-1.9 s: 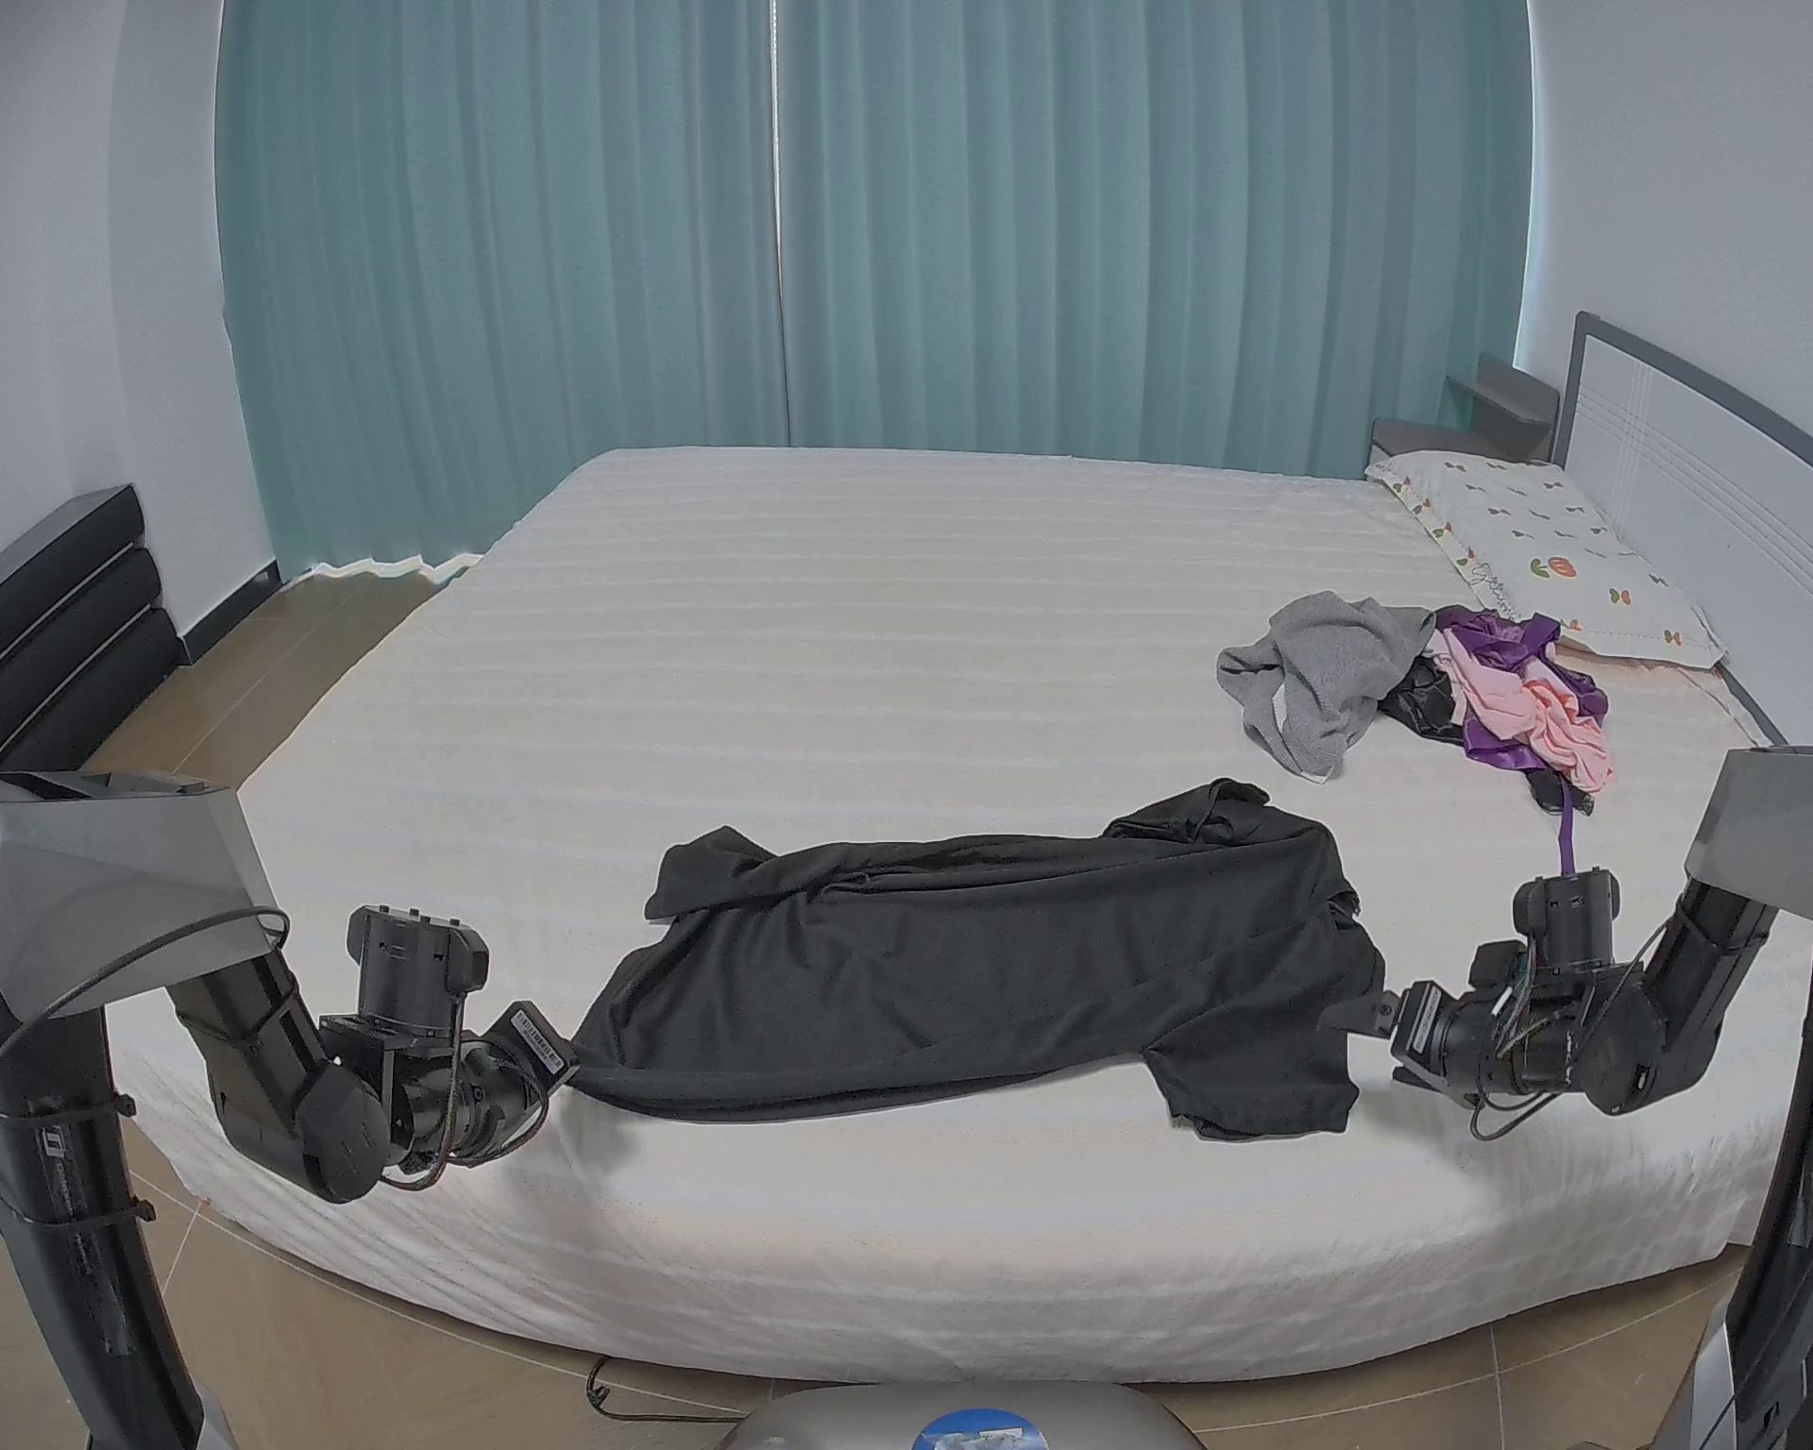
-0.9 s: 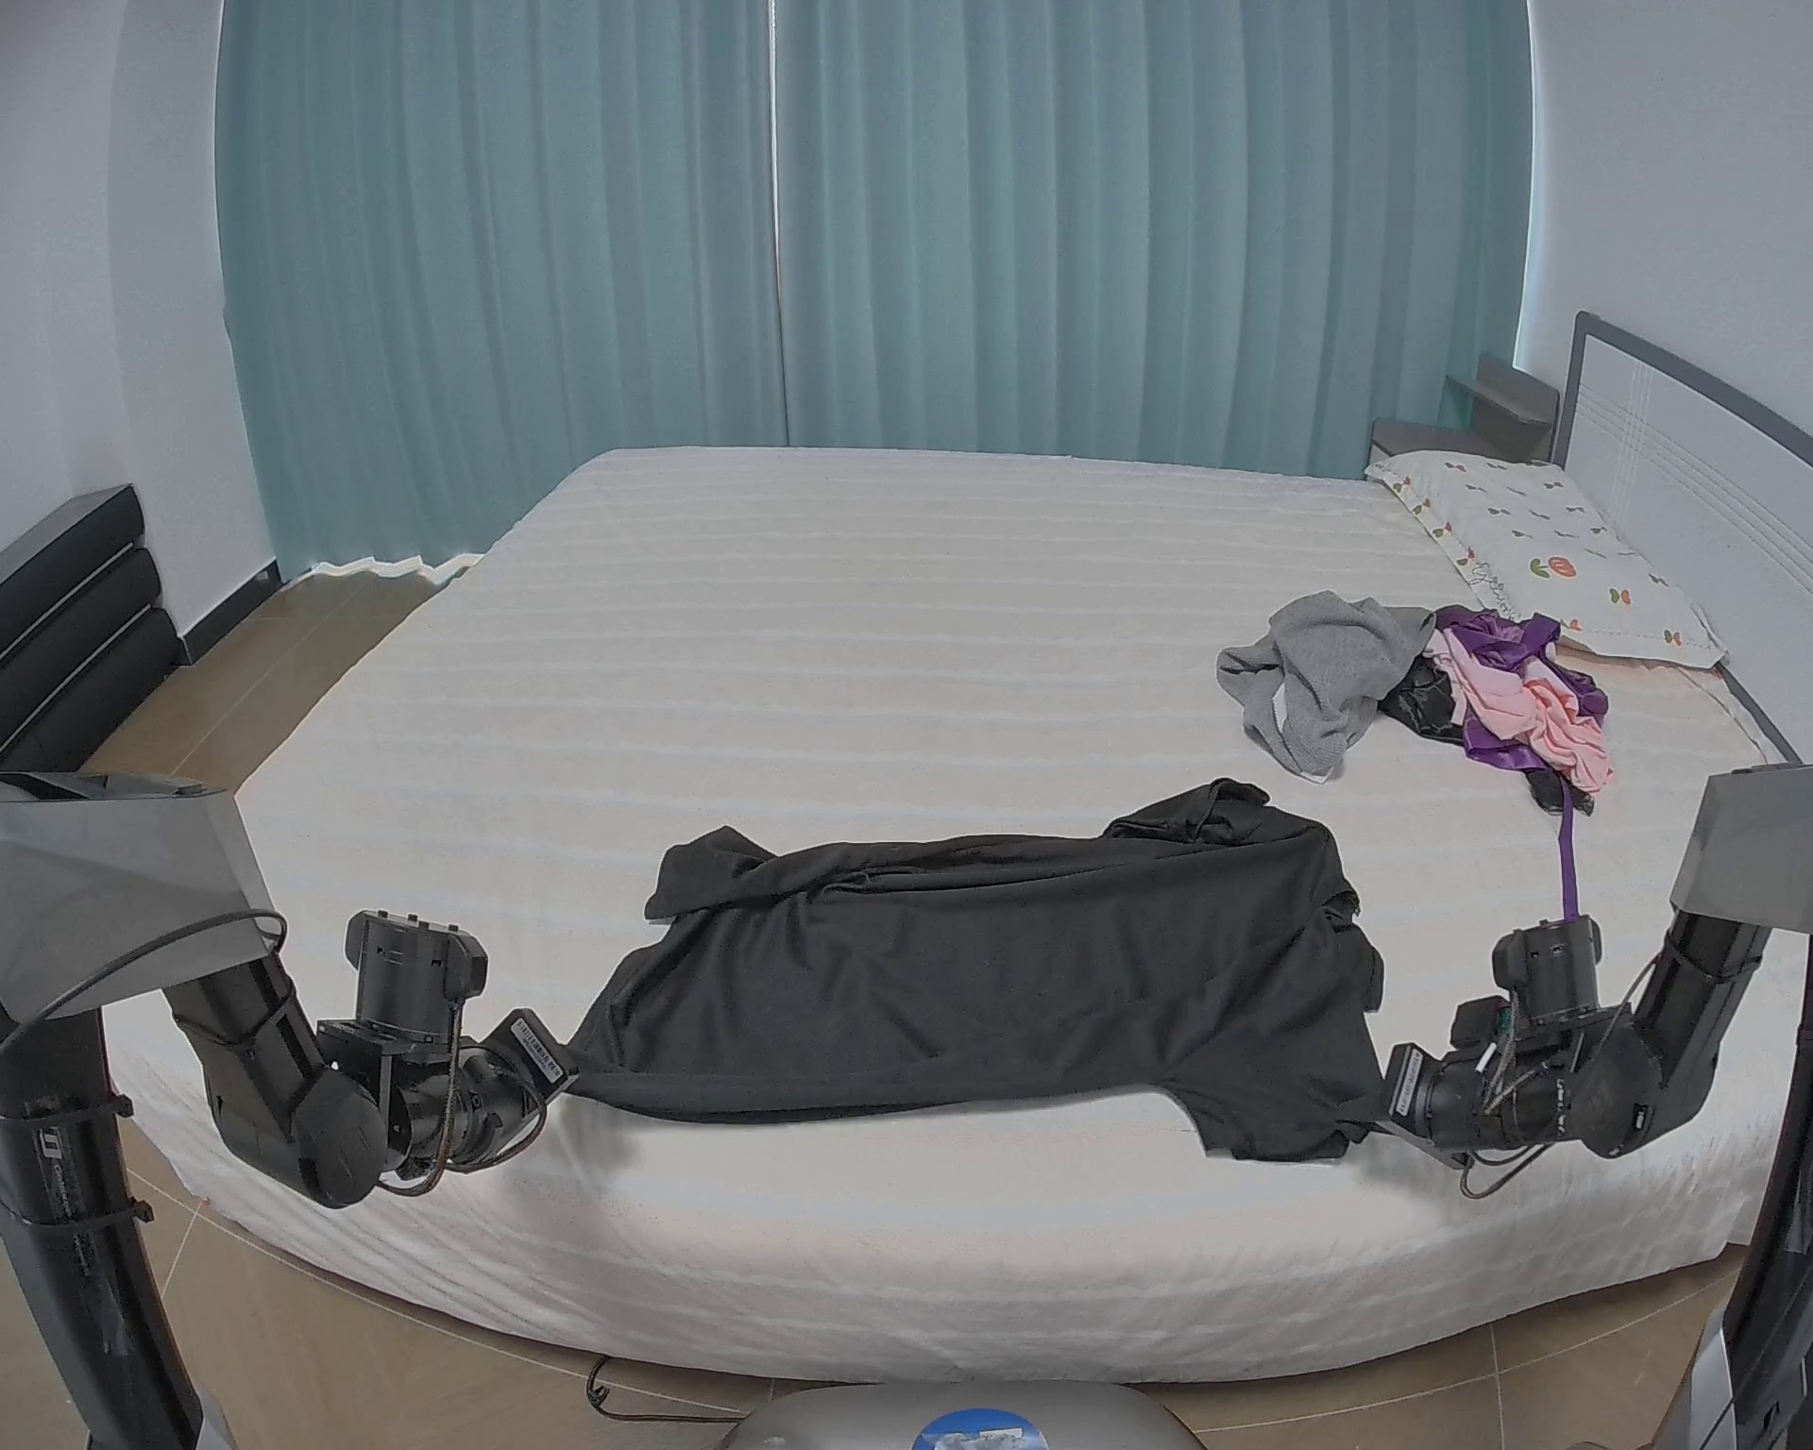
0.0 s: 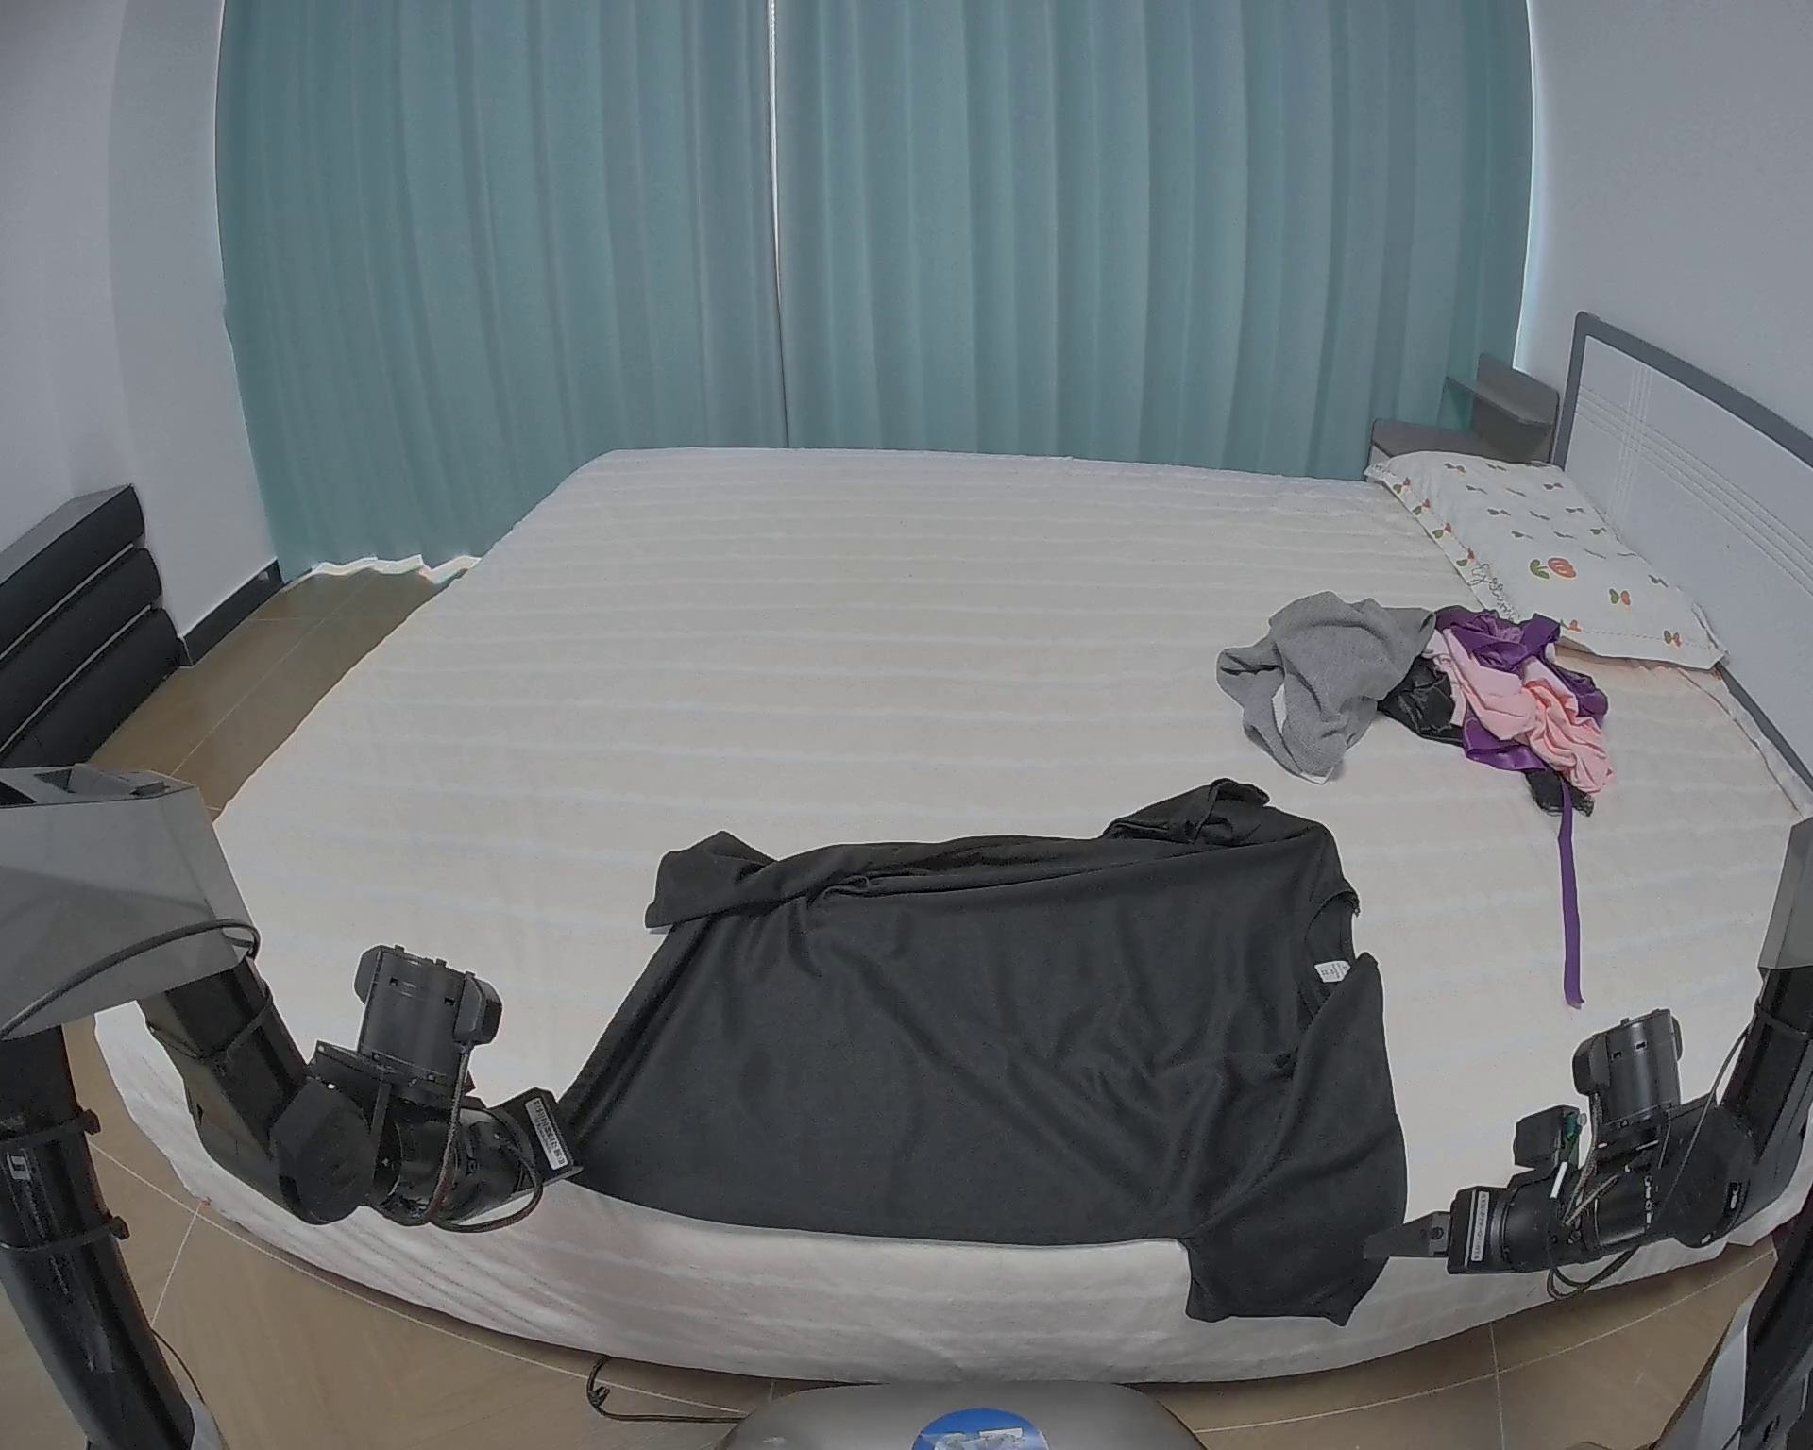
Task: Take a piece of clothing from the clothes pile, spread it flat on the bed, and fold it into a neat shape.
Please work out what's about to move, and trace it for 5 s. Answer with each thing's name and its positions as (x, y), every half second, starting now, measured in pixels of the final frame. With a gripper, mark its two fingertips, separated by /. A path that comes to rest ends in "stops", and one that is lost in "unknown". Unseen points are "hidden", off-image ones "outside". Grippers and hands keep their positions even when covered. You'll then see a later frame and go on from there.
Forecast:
black T-shirt: (1020, 1042) (1020, 1042) (1021, 1043) (1029, 1045) (1031, 1050) (1031, 1051) (1032, 1051) (1038, 1057) (1057, 1087) (1069, 1114) (1070, 1139)
robot's left gripper: (551, 1165)/(557, 1162) (551, 1165)/(557, 1163) (550, 1165)/(557, 1162) (545, 1190)/(552, 1188) (548, 1205)/(554, 1202) (494, 1201)/(610, 1159) (503, 1167)/(609, 1106) (501, 1146)/(603, 1077) (506, 1146)/(608, 1077) (507, 1147)/(609, 1078) (520, 1130)/(621, 1059)
robot's right gripper: (1372, 1248)/(1452, 1252) (1358, 1091)/(1437, 1125) (1374, 1120)/(1386, 1125) (1431, 1153)/(1436, 1155) (1429, 1182)/(1445, 1186) (1400, 1135)/(1478, 1164) (1406, 1039)/(1471, 1097) (1407, 1032)/(1472, 1092) stops

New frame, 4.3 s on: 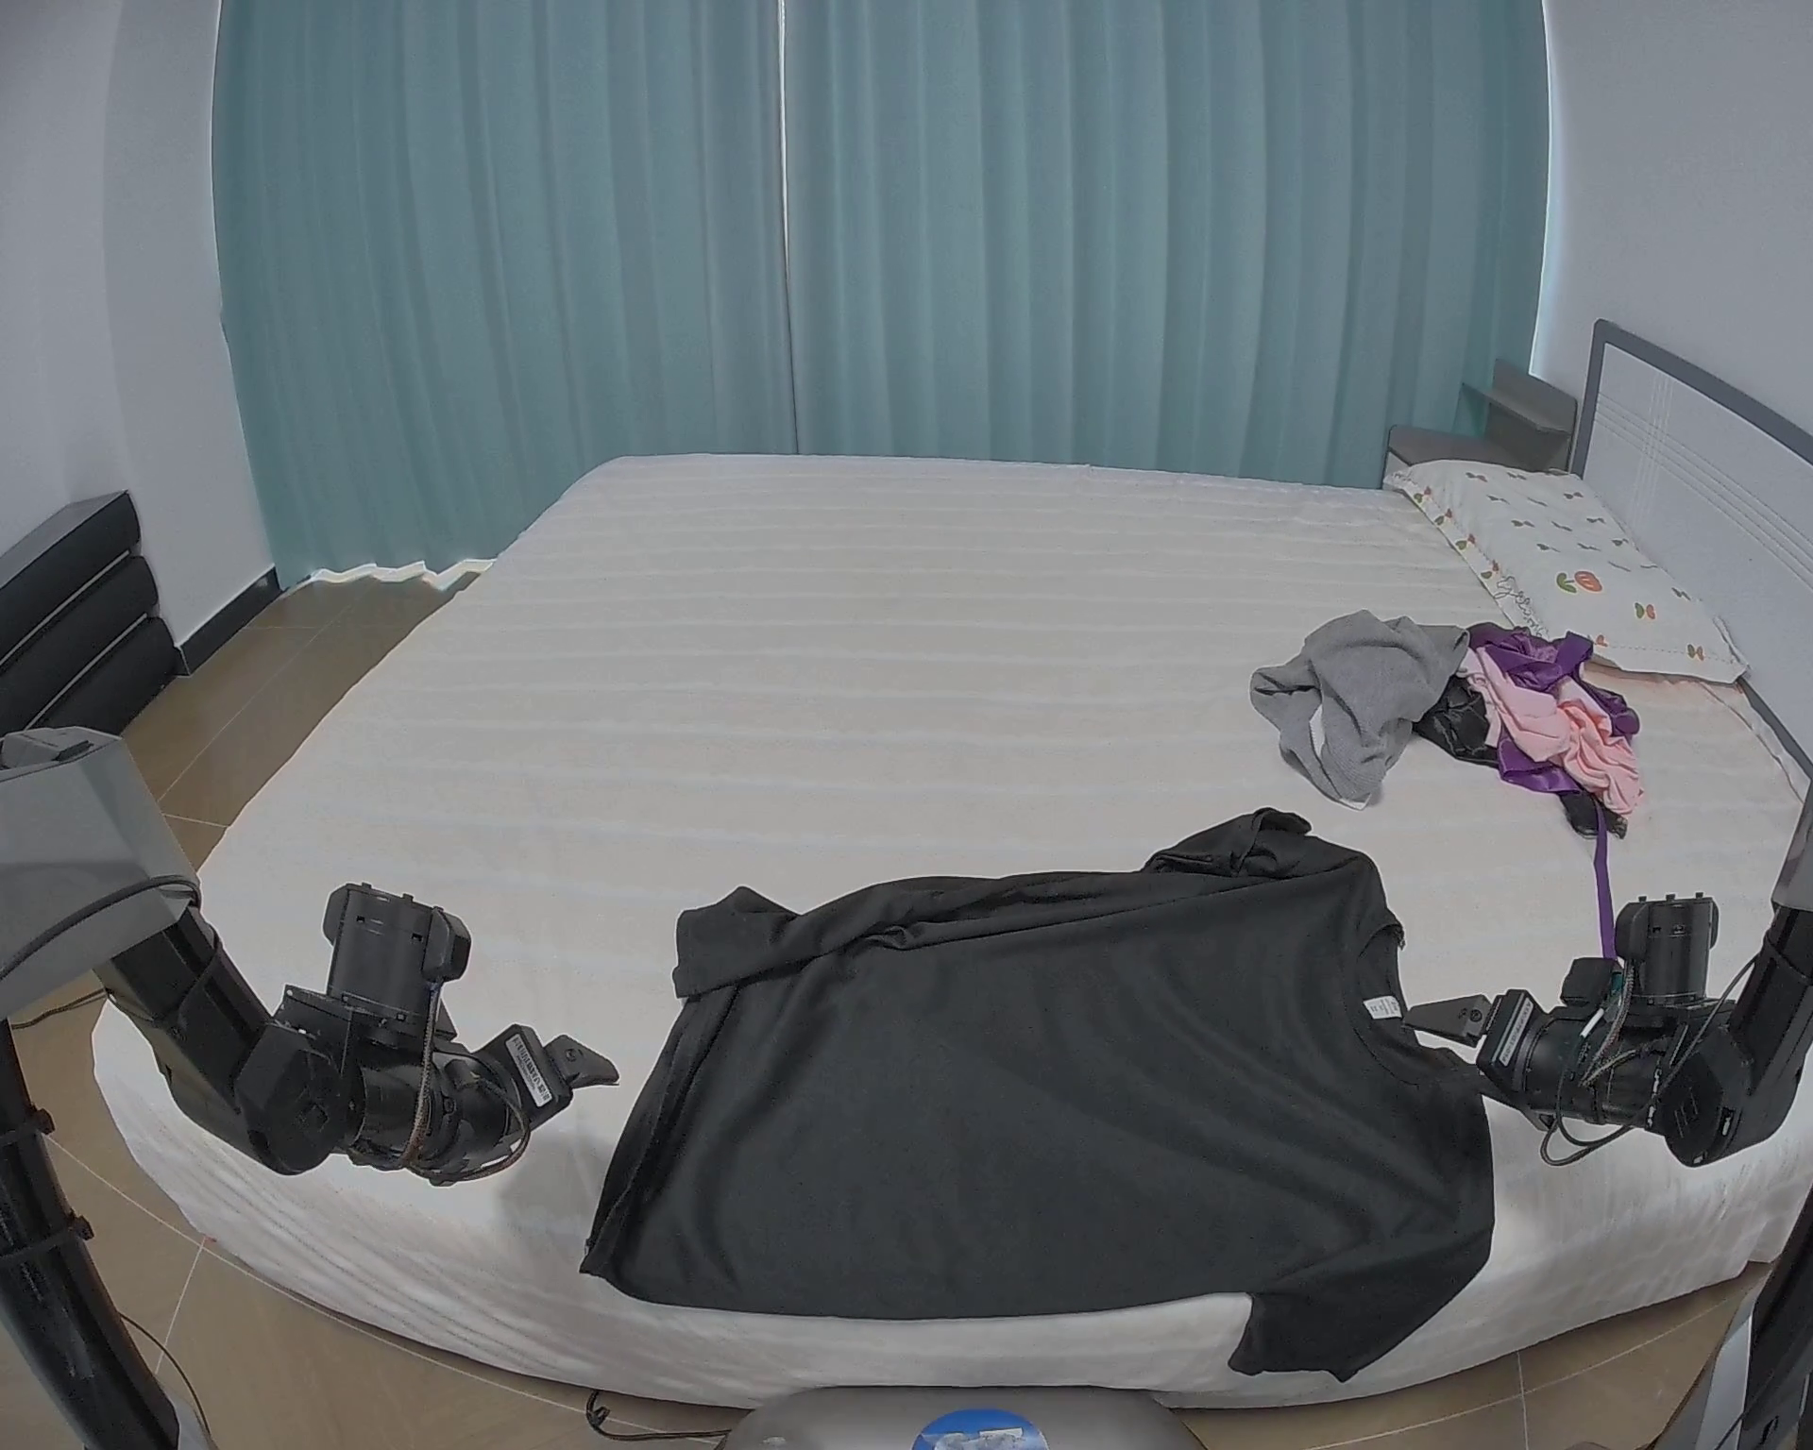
black T-shirt: (1068, 1104) (1069, 1129) (1071, 1153) (1071, 1158) (1071, 1158) (1056, 1150) (1036, 1137) (1031, 1134) (1031, 1139) (1031, 1139) (1038, 1121)
robot's left gripper: (507, 1146)/(609, 1077) (509, 1144)/(611, 1075) (561, 1044)/(658, 968) (650, 1001)/(744, 933) (671, 1029)/(740, 983) (670, 904)/(674, 900) (638, 838)/(641, 833) (629, 858)/(632, 854) stops
robot's right gripper: (1411, 1020)/(1474, 1082) (1411, 1021)/(1474, 1083) (1411, 1019)/(1474, 1081) (1408, 1021)/(1471, 1084) (1399, 1031)/(1463, 1093) (1396, 1035)/(1460, 1096) (1396, 1008)/(1458, 1072) (1382, 900)/(1450, 958) (1335, 843)/(1406, 896) (1317, 880)/(1351, 901) (1369, 858)/(1373, 861)

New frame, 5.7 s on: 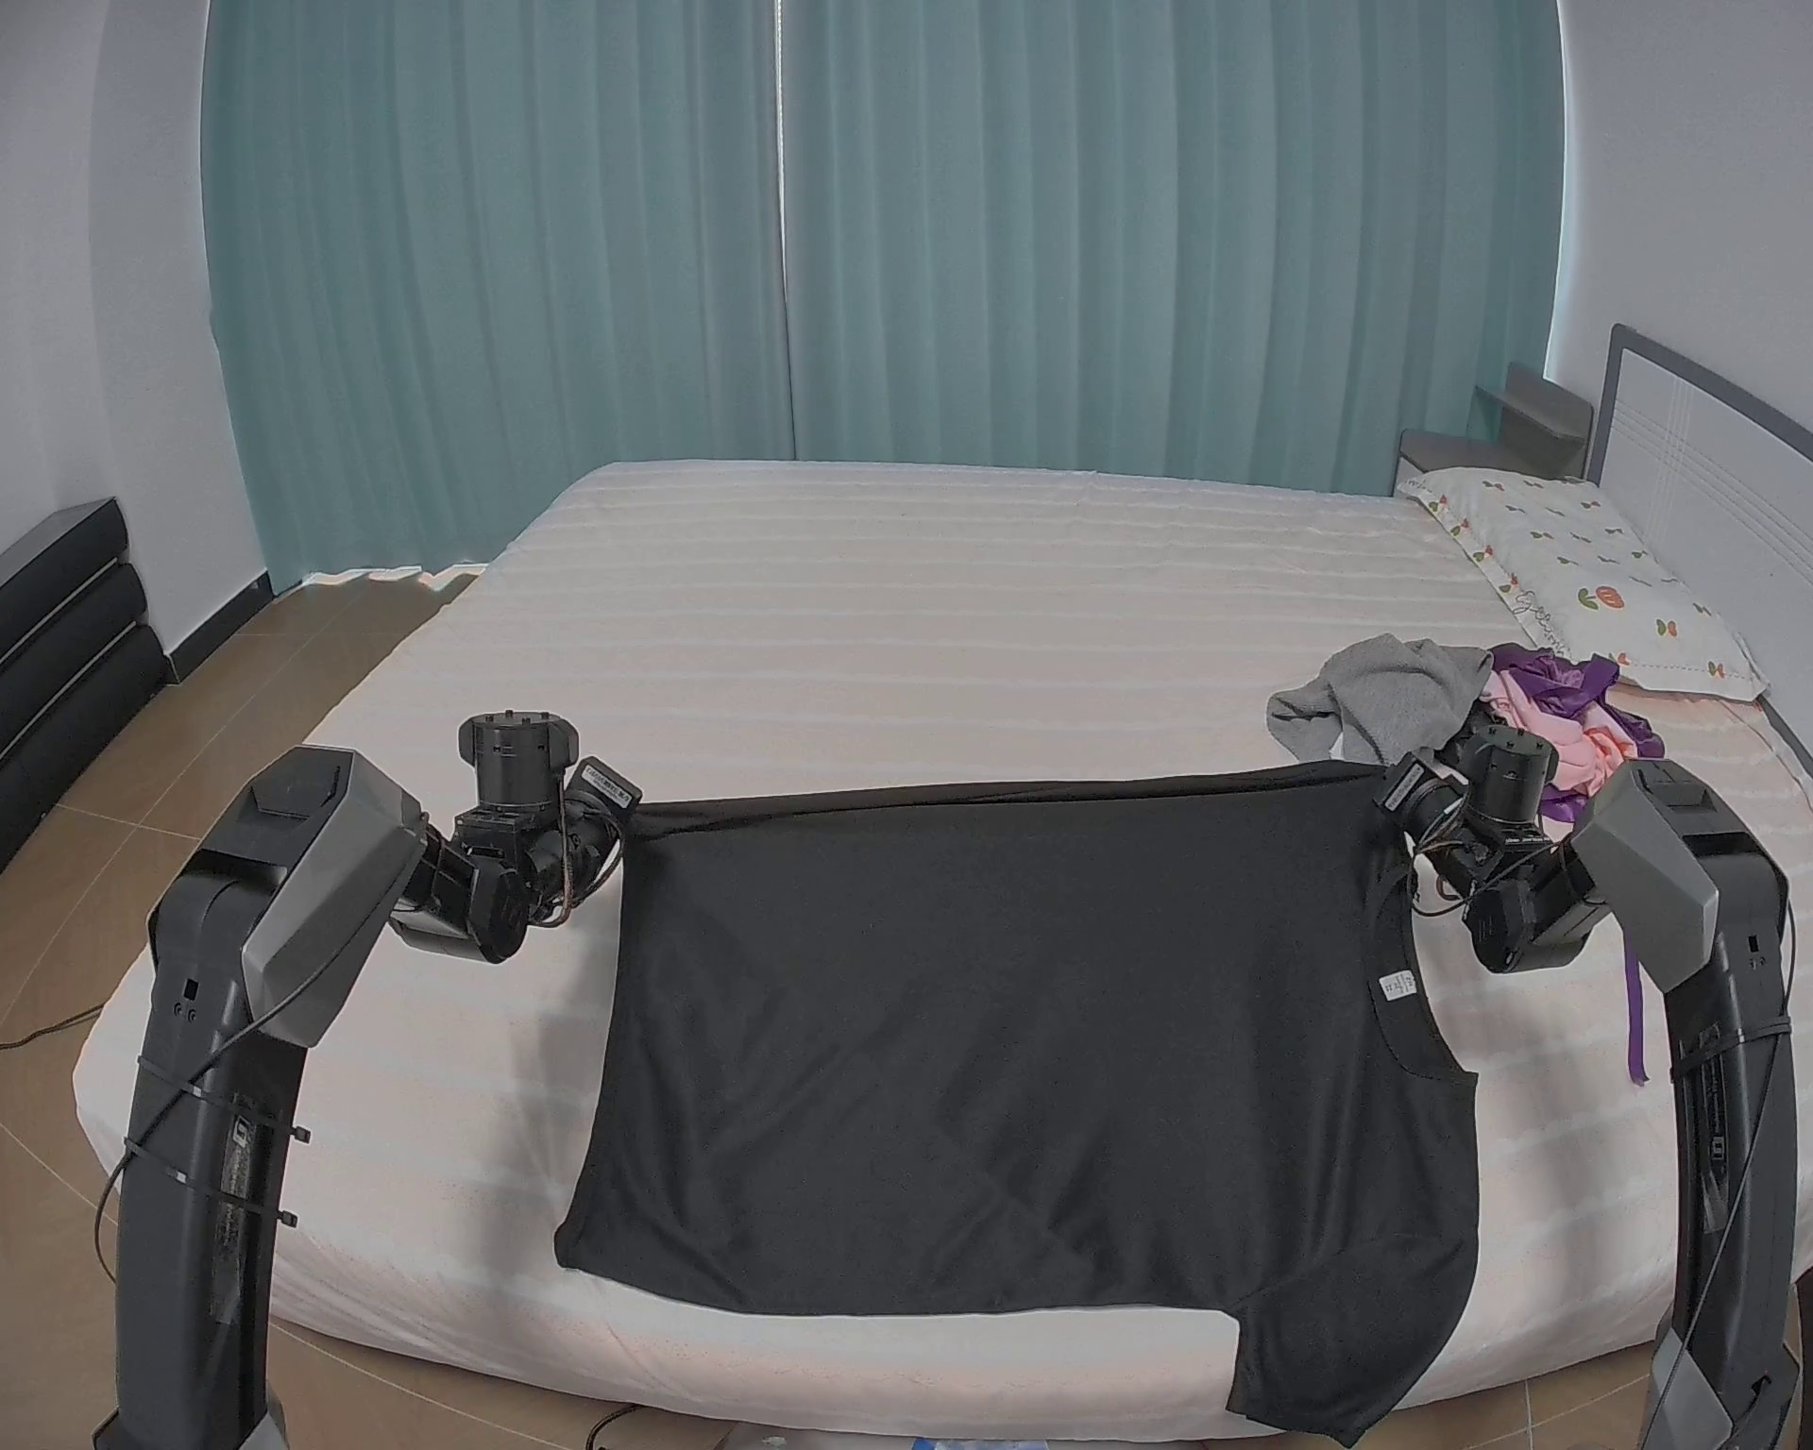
black T-shirt: (1045, 1065) (1042, 1087) (1042, 1090) (1042, 1090) (1040, 1086) (1026, 1062) (1011, 1038) (997, 1048) stops
robot's left gripper: (613, 813)/(616, 809) (619, 840)/(622, 835) (595, 897)/(653, 811) (541, 954)/(601, 858) (538, 1073)/(597, 966) (542, 1099)/(595, 992) (548, 1119)/(606, 1017) (510, 1139)/(586, 1057) (517, 1176)/(603, 1107) (508, 1190)/(602, 1130) (544, 1184)/(554, 1179)
robot's right gripper: (1400, 777)/(1403, 780) (1378, 810)/(1391, 820) (1356, 816)/(1421, 871) (1395, 898)/(1456, 966) (1448, 975)/(1495, 1050) (1418, 1053)/(1469, 1127) stops

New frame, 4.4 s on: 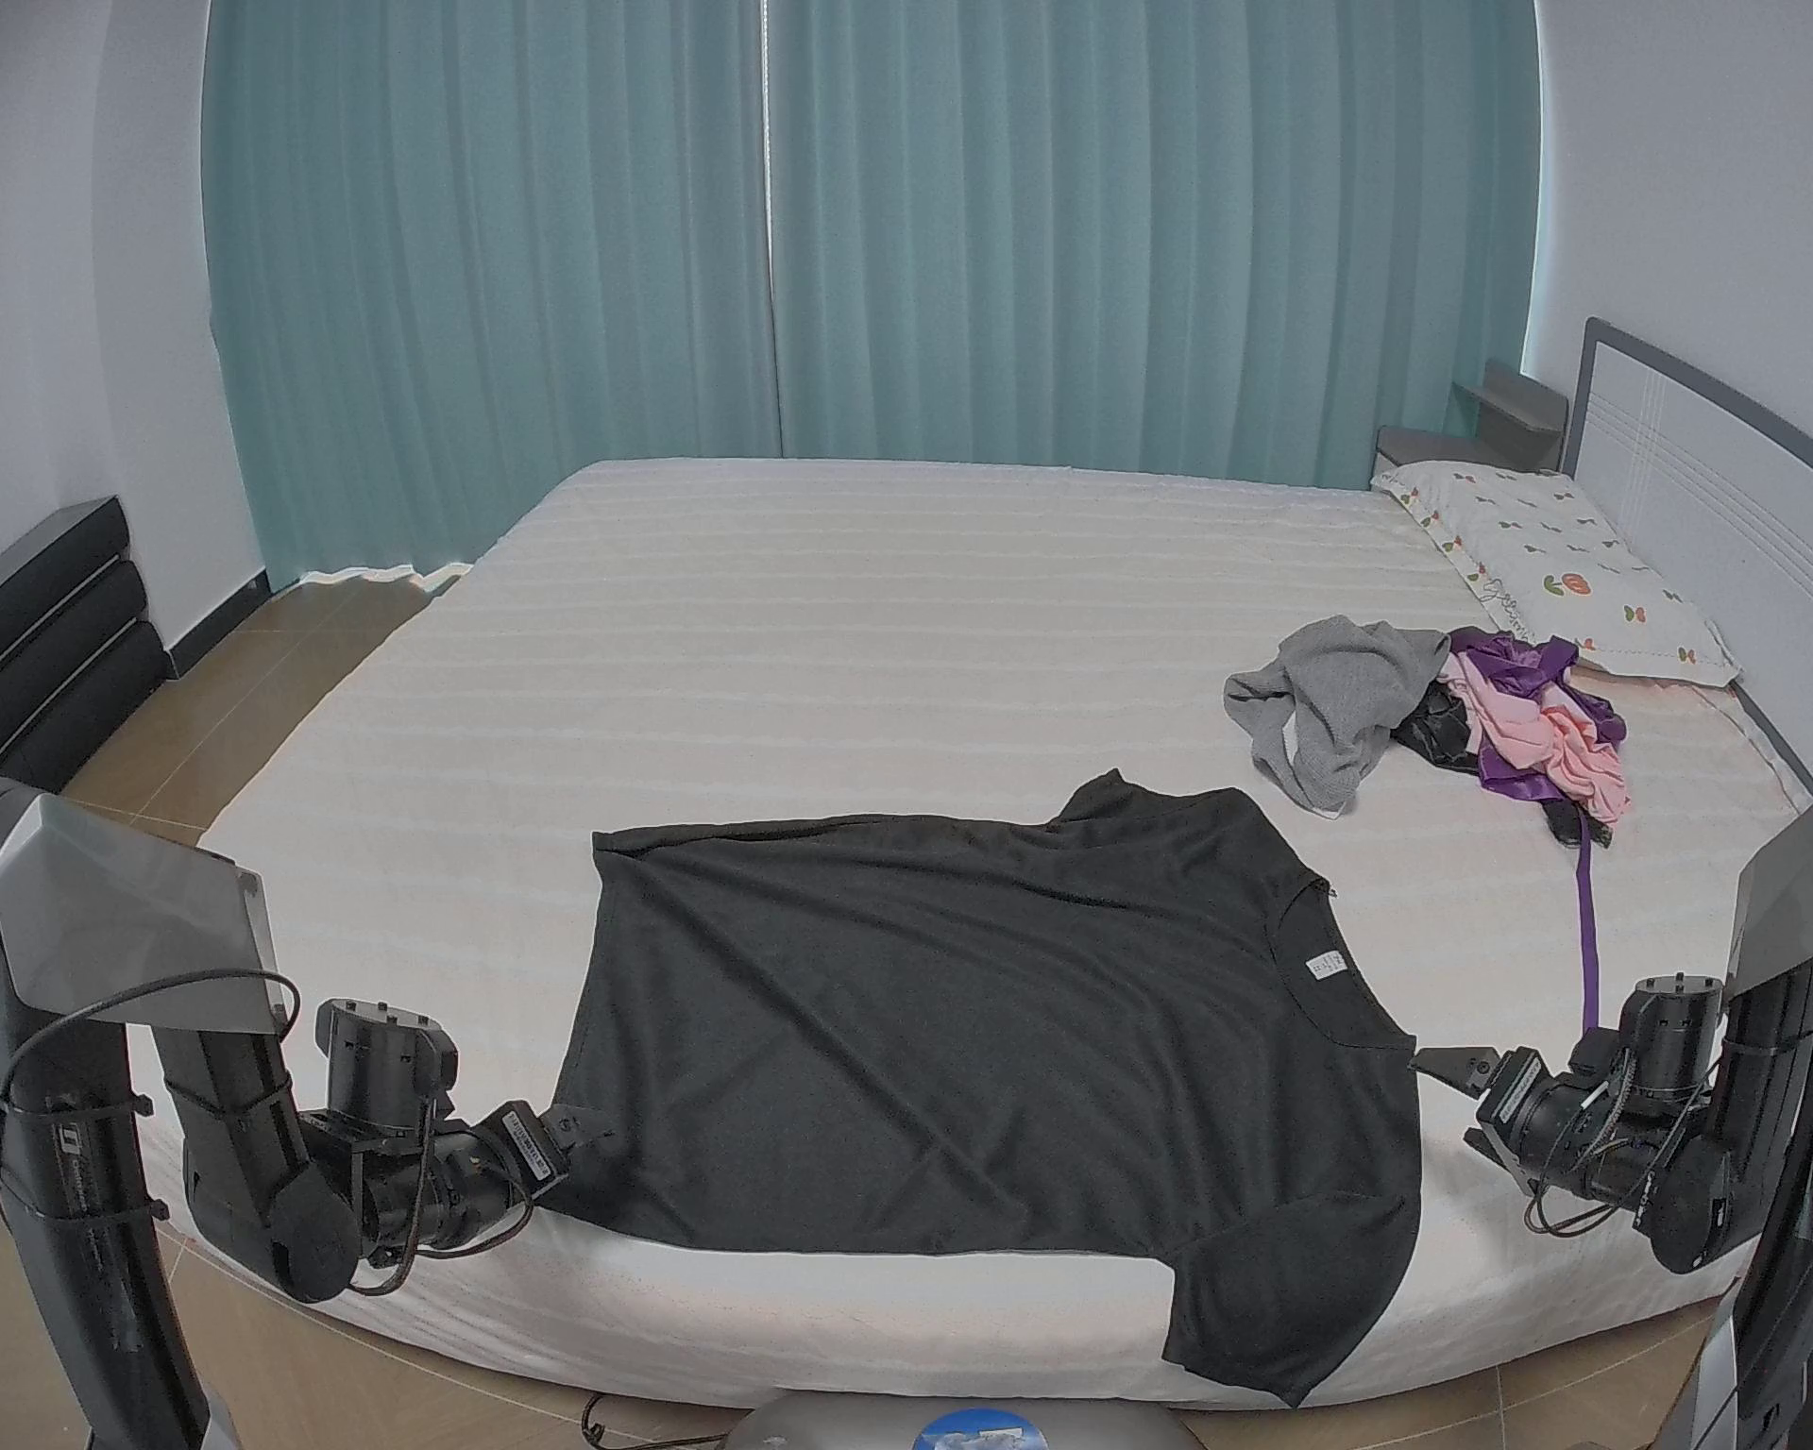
robot's left gripper: (511, 1189)/(603, 1125) (538, 1186)/(569, 1168) (514, 1190)/(520, 1188) (497, 1232)/(504, 1231) (491, 1218)/(499, 1217) (492, 1215)/(499, 1214) (491, 1210)/(498, 1209) (457, 1231)/(564, 1205) (501, 1233)/(601, 1212) (491, 1239)/(598, 1226) (538, 1244)/(548, 1242)
robot's right gripper: (1419, 1061)/(1470, 1135) (1421, 1061)/(1472, 1134) (1426, 1063)/(1477, 1135) (1404, 1105)/(1464, 1167) (1385, 1126)/(1448, 1180) (1357, 1112)/(1421, 1165) (1366, 1117)/(1431, 1169) stops

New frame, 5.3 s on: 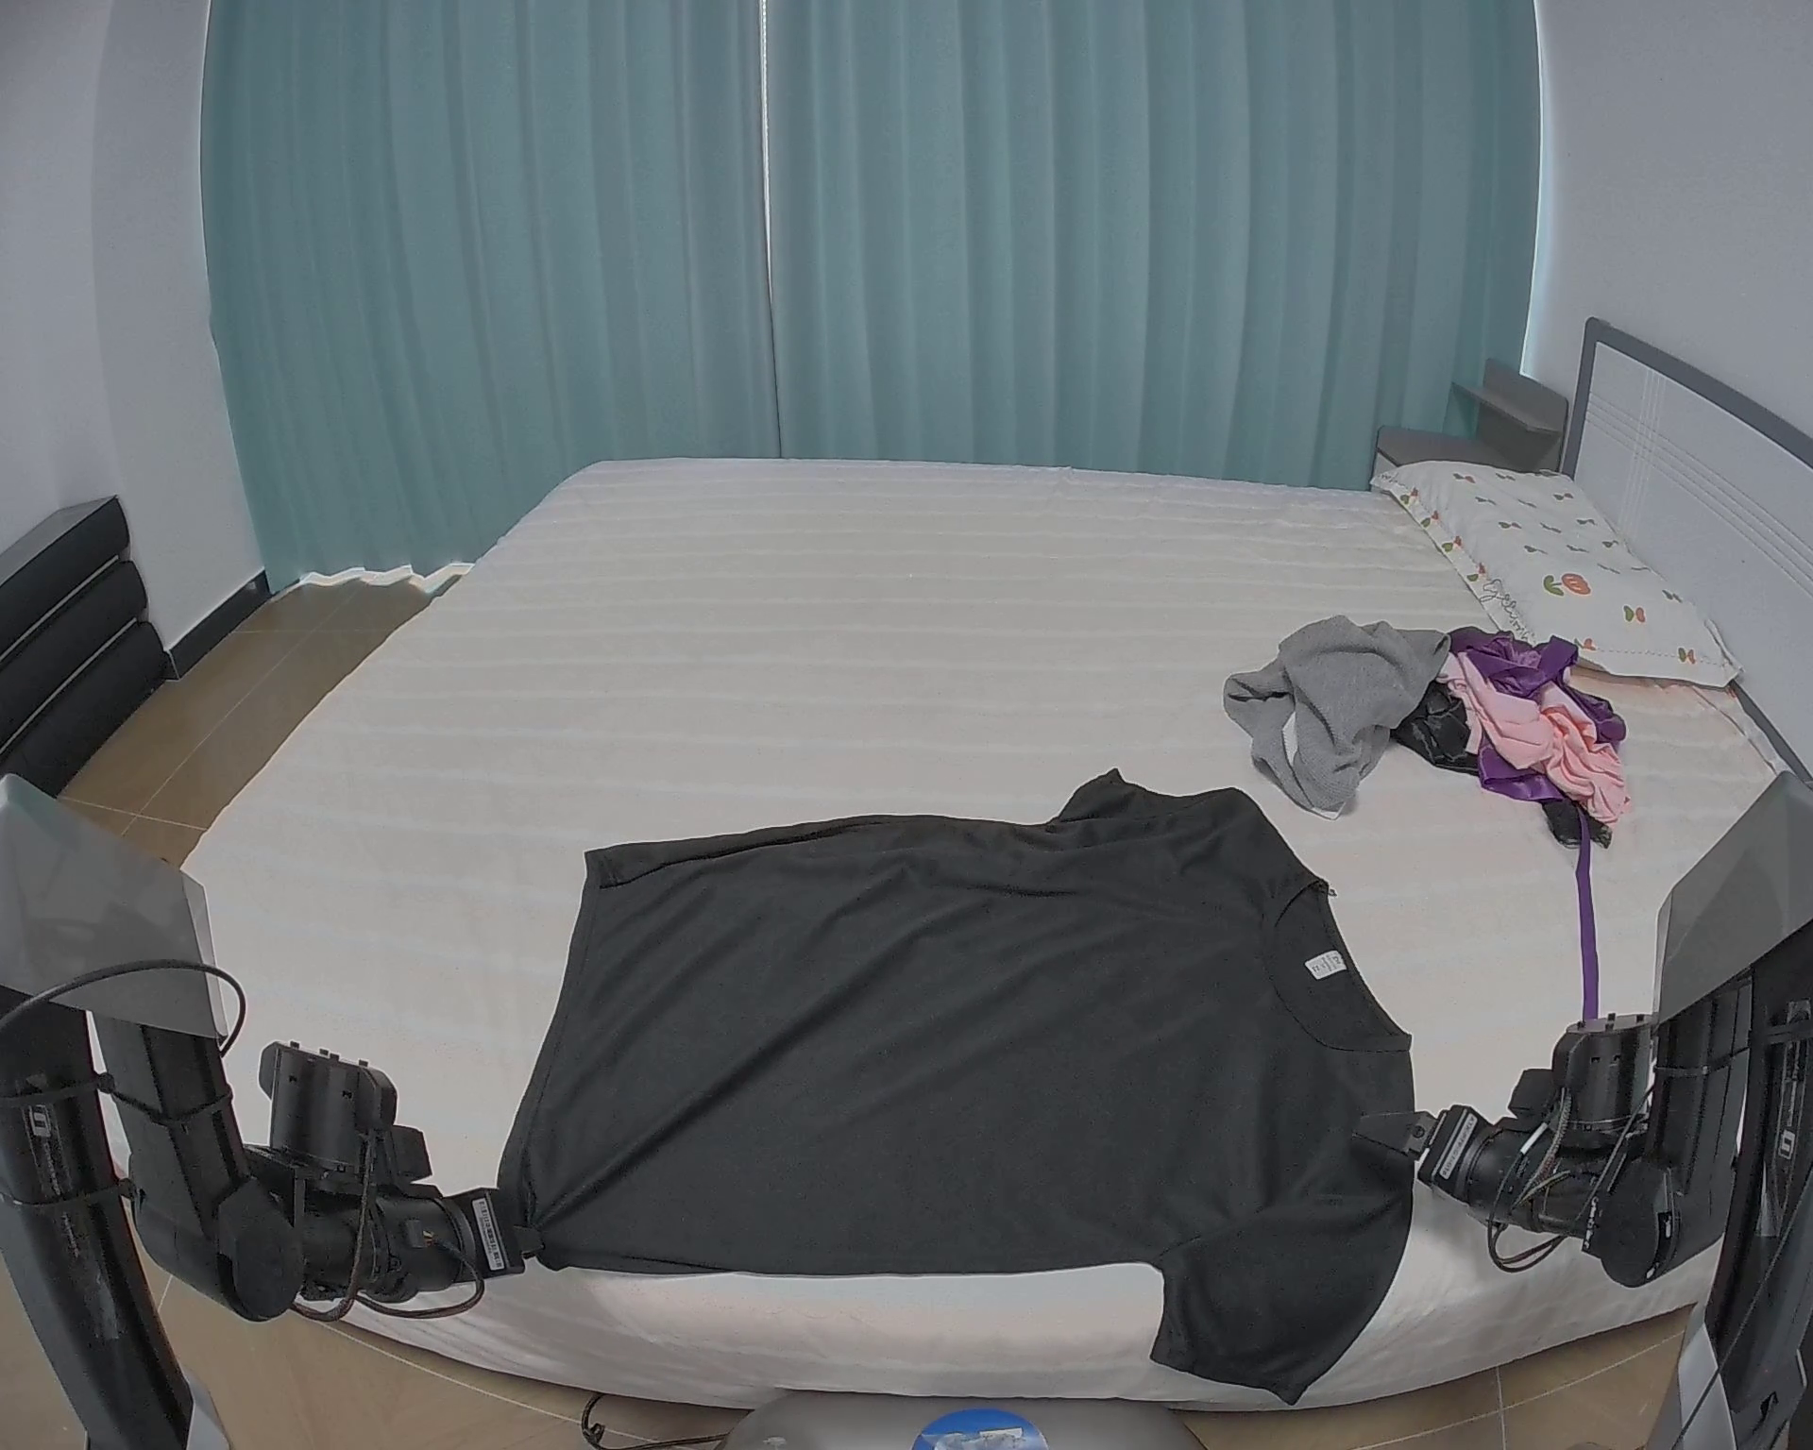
robot's left gripper: (528, 1242)/(534, 1241) (520, 1222)/(527, 1220) (521, 1209)/(527, 1207) (527, 1198)/(533, 1196) (535, 1198)/(540, 1195) (536, 1198)/(542, 1194) (536, 1195)/(542, 1192) (536, 1195)/(542, 1191) (535, 1196)/(541, 1192) (523, 1192)/(529, 1189) (504, 1212)/(510, 1210)
robot's right gripper: (1362, 1129)/(1431, 1179) (1337, 1114)/(1400, 1154) (1372, 1073)/(1376, 1076) (1364, 1047)/(1377, 1055) (1362, 1083)/(1432, 1118) (1361, 1175)/(1428, 1205) (1322, 1177)/(1387, 1216) (1355, 1179)/(1367, 1186) (1384, 1157)/(1388, 1159) (1407, 1188)/(1411, 1190) (1424, 1236)/(1428, 1237)

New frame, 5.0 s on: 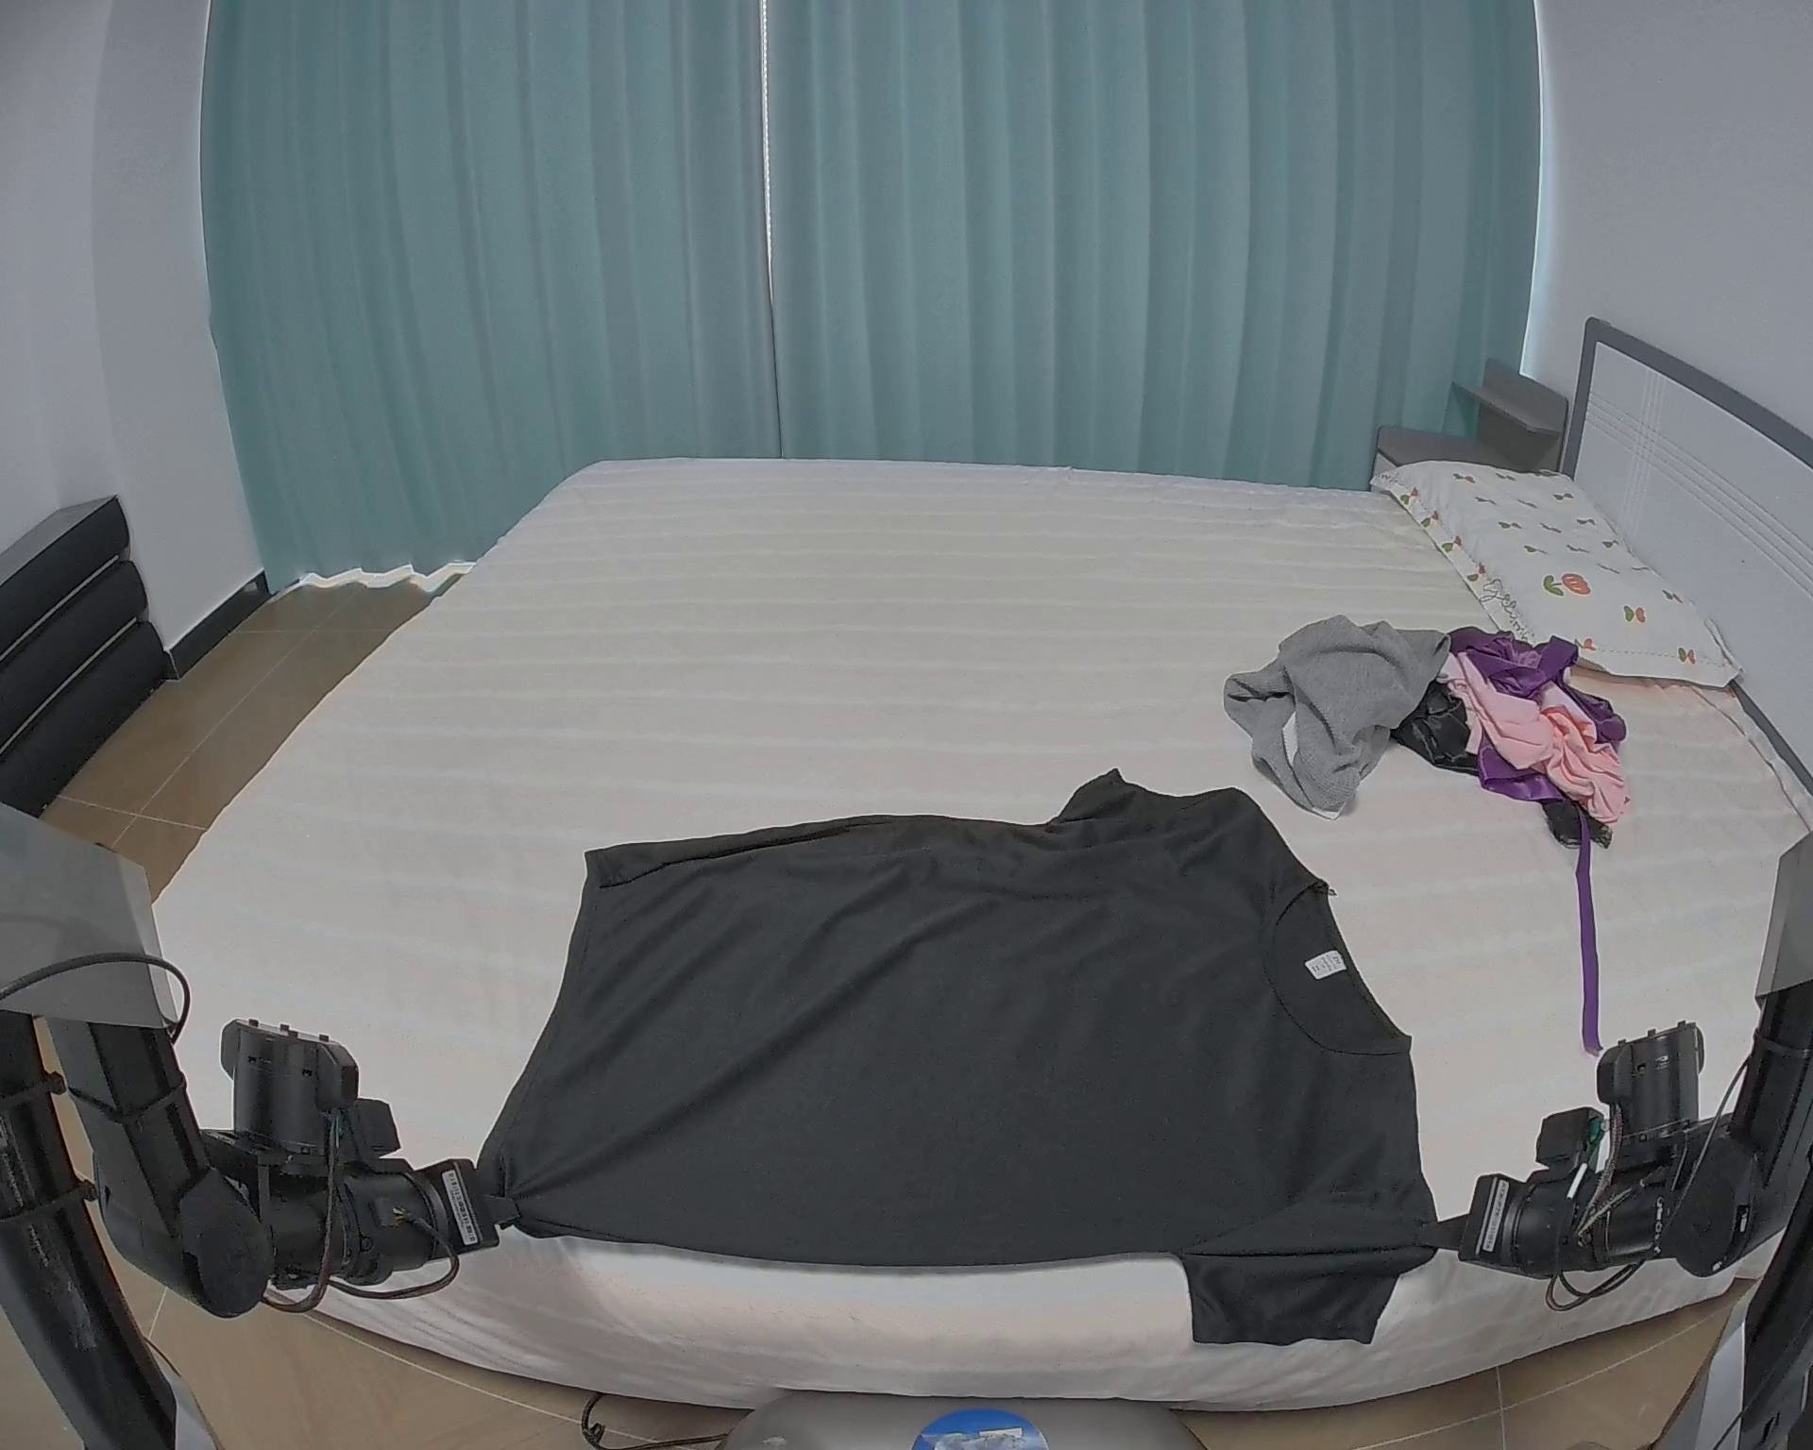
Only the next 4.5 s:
black T-shirt: (983, 1054) (983, 1076) (983, 1103) (983, 1128) (983, 1144) (982, 1129) (981, 1083) (980, 1064) stops
robot's left gripper: (504, 1212)/(510, 1210) (489, 1246)/(496, 1246) (474, 1286)/(482, 1287) (460, 1314)/(468, 1316) (446, 1338)/(453, 1341) (435, 1257)/(442, 1258) (459, 1129)/(466, 1128) (492, 1108)/(498, 1106) (514, 1102)/(521, 1101) (526, 1111)/(533, 1109)
robot's right gripper: (1424, 1236)/(1428, 1237) (1437, 1270)/(1441, 1271) (1451, 1297)/(1455, 1297) (1463, 1317)/(1468, 1316) (1486, 1322)/(1490, 1321) (1495, 1248)/(1499, 1247) (1468, 1133)/(1472, 1133) (1441, 1093)/(1445, 1093) (1403, 1078)/(1407, 1078) (1371, 1062)/(1375, 1062)

